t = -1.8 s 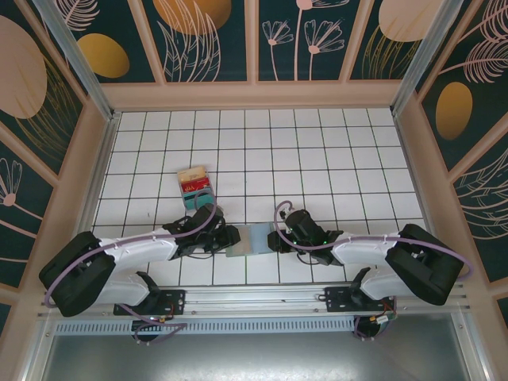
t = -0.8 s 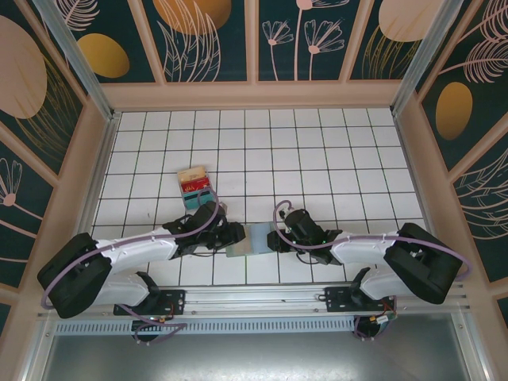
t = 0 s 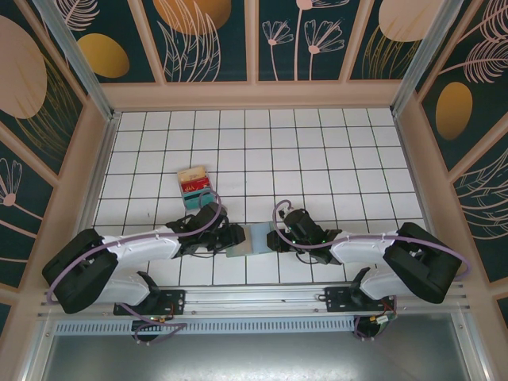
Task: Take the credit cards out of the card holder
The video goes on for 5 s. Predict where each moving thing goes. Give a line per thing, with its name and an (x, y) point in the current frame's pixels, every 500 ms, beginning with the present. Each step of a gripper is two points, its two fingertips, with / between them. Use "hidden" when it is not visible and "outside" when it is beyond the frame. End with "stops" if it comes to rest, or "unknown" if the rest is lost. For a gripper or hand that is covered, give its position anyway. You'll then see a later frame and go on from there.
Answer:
robot's left gripper: (234, 241)/(245, 236) (239, 238)/(250, 234) (232, 240)/(244, 236) (233, 241)/(245, 237) (238, 239)/(249, 235) (230, 241)/(242, 237) (233, 241)/(245, 237) (236, 241)/(253, 235) (235, 240)/(257, 233) (231, 237)/(249, 232) (229, 242)/(234, 241)
robot's right gripper: (266, 239)/(273, 237) (266, 239)/(273, 237) (265, 238)/(272, 237) (265, 239)/(272, 237) (265, 238)/(272, 237) (265, 238)/(272, 237) (264, 238)/(272, 236) (264, 238)/(271, 236) (263, 238)/(271, 236) (267, 232)/(276, 231) (259, 233)/(263, 232)

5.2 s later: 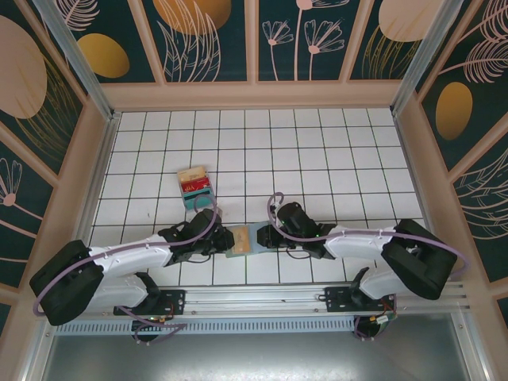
robot's right gripper: (255, 236)/(258, 236) (249, 238)/(253, 237) (246, 239)/(250, 239) (246, 239)/(247, 239) (247, 238)/(248, 238) (250, 236)/(251, 236) (244, 236)/(247, 236) (245, 238)/(248, 238) (245, 238)/(247, 238) (248, 237)/(248, 237) (251, 237)/(254, 237)

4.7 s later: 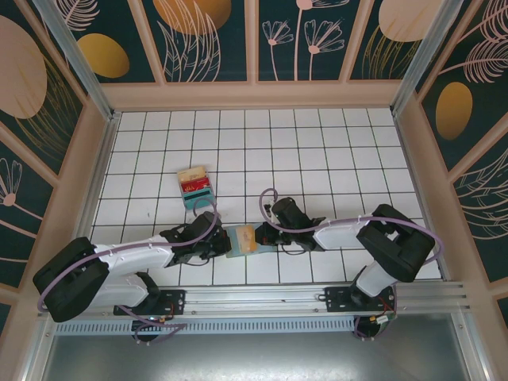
orange credit card: (247, 239) (246, 239) (245, 240) (257, 235) (265, 230) (265, 221) (260, 218) (256, 217) (250, 213) (237, 203) (227, 194)
robot's left gripper: (231, 244)/(231, 244) (231, 244)/(231, 244) (231, 244)/(231, 244) (231, 245)/(231, 244) (229, 242)/(232, 242) (220, 217)/(232, 213) (232, 215)/(236, 213) (245, 215)/(248, 214) (249, 215)/(250, 215) (242, 210)/(242, 210) (219, 193)/(219, 193)
robot's right gripper: (253, 236)/(253, 236) (250, 237)/(253, 237) (250, 238)/(250, 238) (262, 233)/(262, 233) (269, 230)/(269, 230) (270, 220)/(270, 220) (267, 218)/(267, 218) (265, 216)/(265, 216) (264, 216)/(264, 215) (267, 218)/(276, 210) (268, 221)/(281, 211)

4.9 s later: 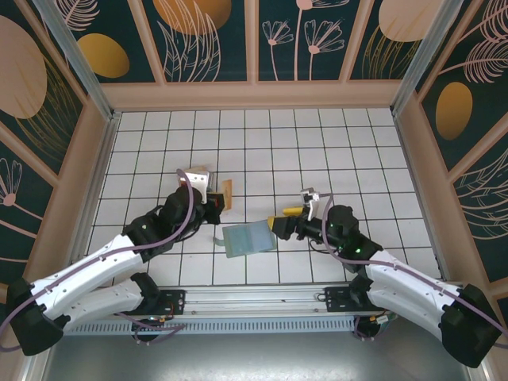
orange credit card: (227, 194) hidden hidden hidden hidden hidden hidden hidden hidden (191, 173) (191, 173)
robot's left gripper: (222, 195)/(223, 195) (212, 189)/(213, 189) (195, 178)/(195, 178) (194, 175)/(194, 175) (192, 174)/(192, 175) (194, 174)/(194, 175) (194, 172)/(196, 176) (188, 167)/(191, 174) (177, 144)/(195, 166) (158, 145)/(189, 146) (169, 178)/(196, 169)
robot's right gripper: (268, 220)/(282, 210) (267, 224)/(280, 212) (267, 225)/(280, 214) (264, 227)/(279, 217) stops

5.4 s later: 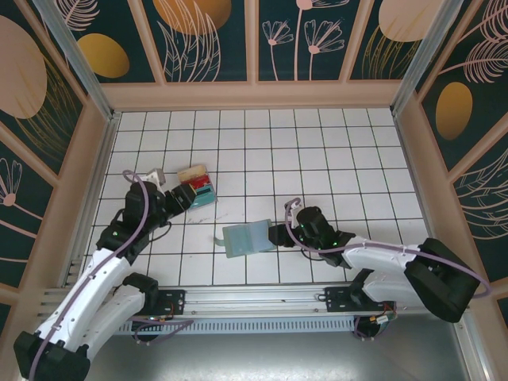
robot's left gripper: (182, 194)/(192, 188) (213, 218)/(220, 214) (227, 234)/(235, 230) (228, 239)/(237, 235) (228, 241)/(236, 237) (232, 241)/(241, 238) (234, 240)/(251, 234) (233, 239)/(252, 232) (229, 234)/(239, 231) (228, 240)/(228, 239) (229, 241)/(229, 241)
robot's right gripper: (267, 231)/(276, 227) (268, 234)/(275, 232) (268, 235)/(272, 234) (267, 236)/(270, 235) (266, 236)/(270, 235) (267, 236)/(270, 235) (267, 236)/(270, 235) (265, 236)/(271, 234) (266, 227)/(274, 225) (256, 230)/(260, 229) (245, 235)/(248, 234)

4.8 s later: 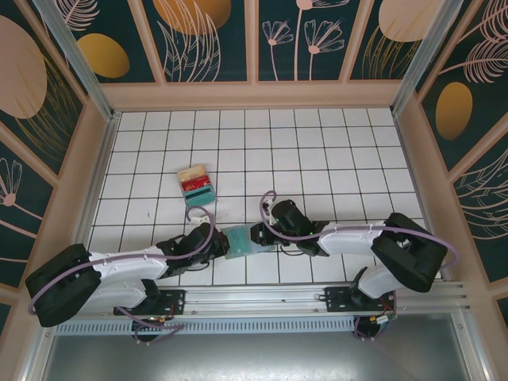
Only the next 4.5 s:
robot's right gripper: (248, 233)/(252, 232) (244, 237)/(247, 236) (240, 235)/(244, 235) (242, 237)/(245, 236) (242, 237)/(245, 237) (240, 238)/(243, 237) (242, 237)/(242, 237) (246, 237)/(246, 237) stops

